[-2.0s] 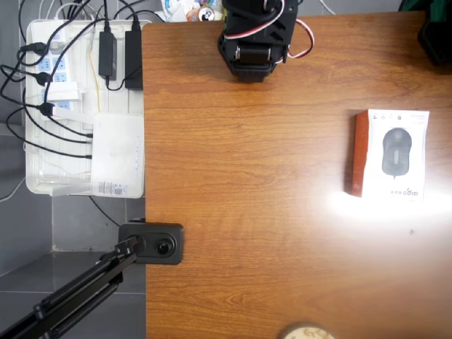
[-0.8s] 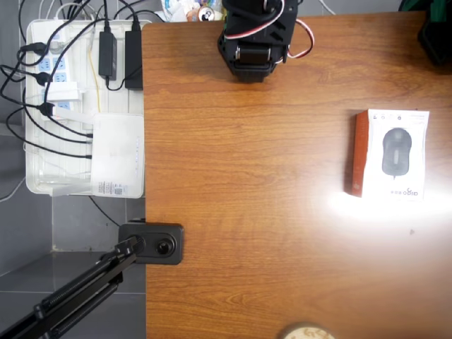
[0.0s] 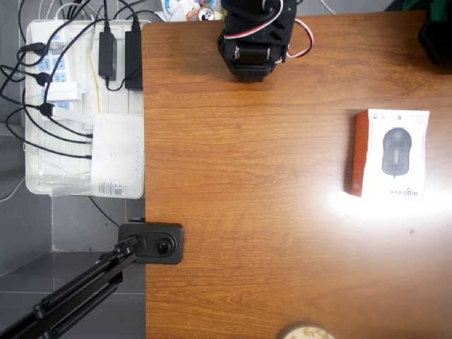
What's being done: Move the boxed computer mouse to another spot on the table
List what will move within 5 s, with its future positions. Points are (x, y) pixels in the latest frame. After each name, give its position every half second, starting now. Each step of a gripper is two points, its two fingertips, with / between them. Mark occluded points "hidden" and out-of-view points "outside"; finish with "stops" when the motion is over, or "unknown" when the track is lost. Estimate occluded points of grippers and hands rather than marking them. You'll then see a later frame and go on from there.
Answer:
white and orange mouse box: (391, 154) (391, 154) (391, 154) (391, 154) (391, 154) (391, 154) (391, 154) (397, 164) (377, 172) (239, 159) (216, 136)
black robot gripper: outside outside outside outside outside outside (341, 131)/(437, 141) (354, 145)/(436, 149) (347, 154)/(410, 160) (240, 125)/(270, 166) (222, 110)/(239, 155)

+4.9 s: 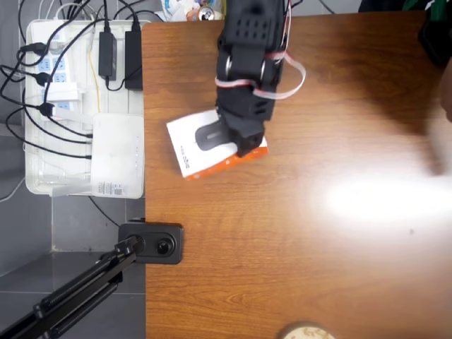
white and orange mouse box: (216, 138) (215, 128) (219, 128) stops
black robot gripper: (222, 111)/(240, 156) (221, 105)/(237, 150) (222, 106)/(240, 153) (220, 125)/(237, 163) (249, 232)/(258, 243) (243, 236)/(239, 239) (254, 39)/(247, 40) outside outside outside outside

